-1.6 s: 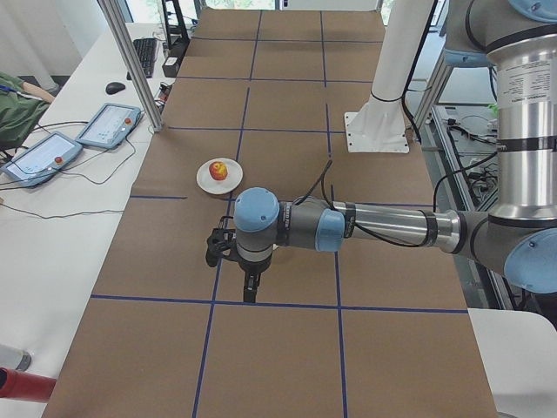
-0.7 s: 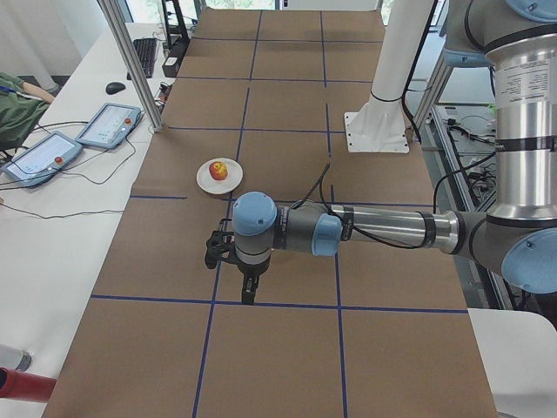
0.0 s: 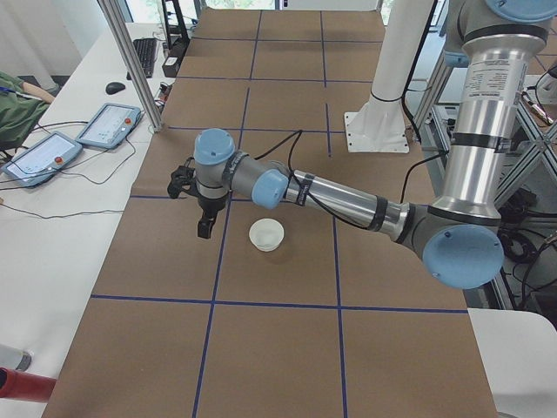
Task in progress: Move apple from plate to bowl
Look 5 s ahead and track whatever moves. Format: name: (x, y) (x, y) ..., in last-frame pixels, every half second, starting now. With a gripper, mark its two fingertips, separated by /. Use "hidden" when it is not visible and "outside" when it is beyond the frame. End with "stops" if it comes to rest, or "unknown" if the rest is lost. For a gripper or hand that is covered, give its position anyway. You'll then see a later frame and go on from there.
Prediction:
red-yellow apple: hidden hidden hidden (218, 171) (218, 171) (216, 170) (211, 167) (211, 170) (227, 186) (244, 203) (257, 220)
robot's left gripper: (207, 237)/(218, 212) (207, 193)/(213, 173) (214, 177)/(216, 160) (215, 174)/(215, 157) (220, 176)/(220, 160) (221, 181)/(221, 166) (220, 180)/(220, 168) (210, 176)/(210, 162) (221, 181)/(224, 167) (248, 213)/(249, 197) (260, 234)/(261, 217)

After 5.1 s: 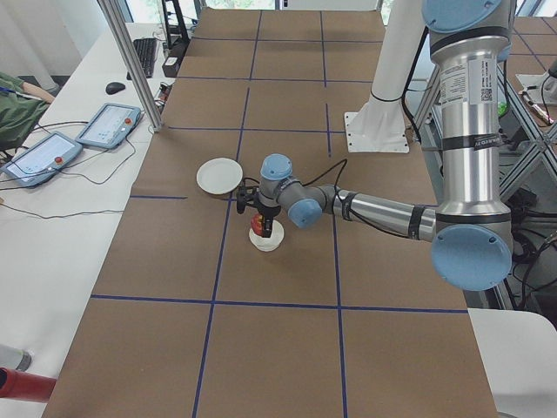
red-yellow apple: (260, 225) (264, 227) (267, 230) (270, 232) (271, 234) (272, 234) (272, 234) hidden hidden hidden hidden
robot's left gripper: (264, 236)/(265, 219) (272, 240)/(273, 224) (272, 241)/(273, 224) (271, 242)/(273, 222) (267, 242)/(270, 220) (238, 258)/(248, 235) (232, 283)/(240, 254) (256, 298)/(261, 267) stops

